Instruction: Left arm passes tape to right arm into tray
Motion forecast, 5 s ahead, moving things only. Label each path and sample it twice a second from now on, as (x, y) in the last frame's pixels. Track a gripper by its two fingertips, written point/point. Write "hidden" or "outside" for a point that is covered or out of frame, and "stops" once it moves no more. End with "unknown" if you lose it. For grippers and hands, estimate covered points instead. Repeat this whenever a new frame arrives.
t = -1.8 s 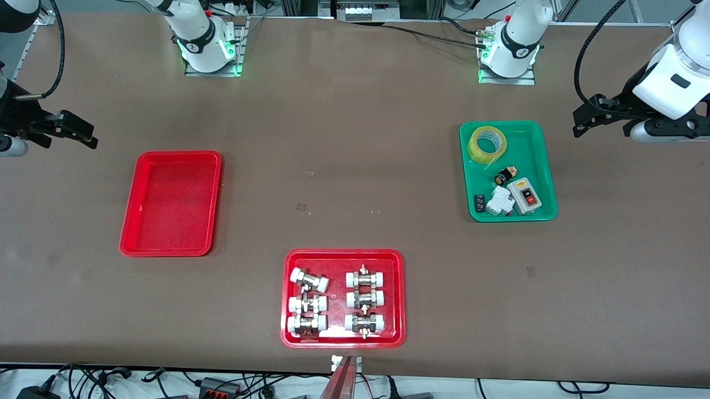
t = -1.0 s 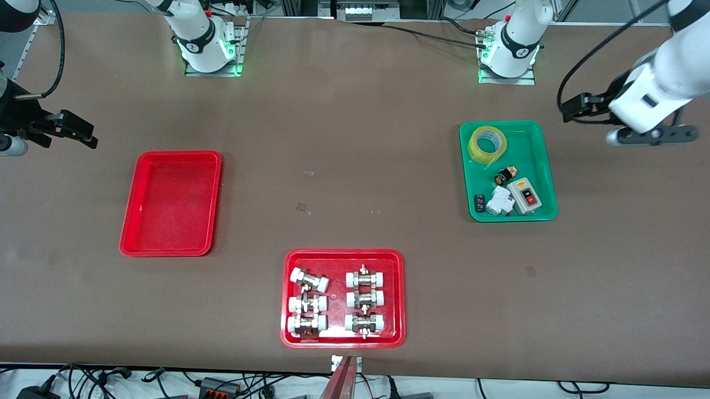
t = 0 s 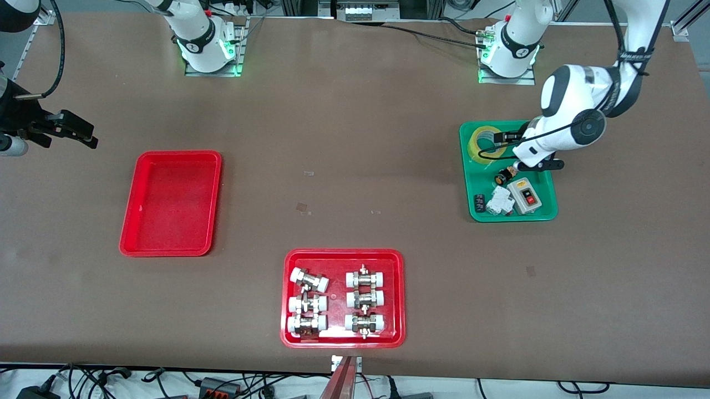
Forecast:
yellow tape roll: (487, 144) (487, 144) (487, 144) (491, 146) (468, 138) (393, 112) (345, 98) (337, 103) (328, 108) stops
robot's left gripper: (498, 140)/(526, 138) (490, 141)/(515, 139) (498, 140)/(504, 140) (500, 142)/(506, 141) (506, 145)/(513, 145) (421, 119)/(428, 121) (353, 97)/(360, 99) (344, 107)/(351, 108) stops
robot's right gripper: (51, 143)/(94, 144) (51, 143)/(94, 144) (51, 143)/(94, 144) (51, 143)/(94, 144) (51, 143)/(94, 144) (60, 147)/(102, 147) (120, 155)/(156, 150) (211, 147)/(239, 132) (270, 134)/(294, 113) (292, 124)/(317, 102) (297, 123)/(323, 105)

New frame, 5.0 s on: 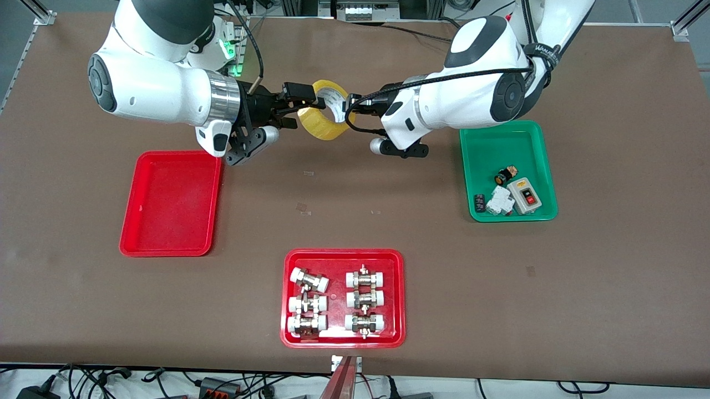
yellow tape roll: (325, 110) (326, 109) (327, 109) (327, 109) (328, 109) (329, 109) (329, 114) (265, 160) (199, 196) (175, 197) (174, 198)
robot's left gripper: (343, 107)/(350, 108) (344, 106)/(351, 107) (345, 106)/(352, 107) (345, 106)/(352, 108) (346, 106)/(353, 107) (346, 105)/(356, 106) (381, 109)/(412, 111) (452, 108)/(486, 107) (495, 111)/(533, 107) (554, 130)/(591, 119) (576, 123)/(618, 121)
robot's right gripper: (297, 123)/(323, 104) (296, 123)/(323, 105) (299, 122)/(323, 106) (302, 117)/(325, 101) (310, 113)/(324, 103) (310, 113)/(324, 103) (310, 117)/(324, 108) (265, 162)/(277, 159) (169, 196)/(174, 198) (162, 197)/(166, 197) (163, 201)/(167, 200)

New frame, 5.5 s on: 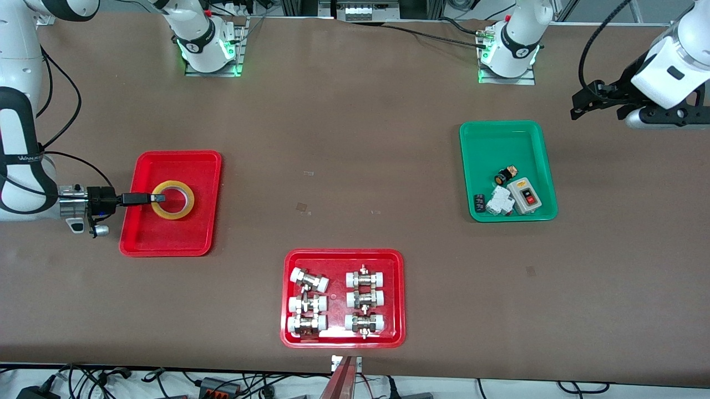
robot's left gripper: (574, 116)/(617, 116) (583, 119)/(629, 118) (584, 120)/(632, 120) (582, 122)/(630, 123) (589, 125)/(636, 125) (593, 133)/(640, 133) (593, 136)/(641, 137) stops
robot's right gripper: (159, 199)/(166, 197) (152, 200)/(167, 196) (140, 202)/(165, 196) (115, 205)/(145, 200) (57, 166)/(97, 164) (44, 190)/(86, 191) (32, 199)/(77, 202) (38, 178)/(82, 181) (45, 162)/(89, 164) stops

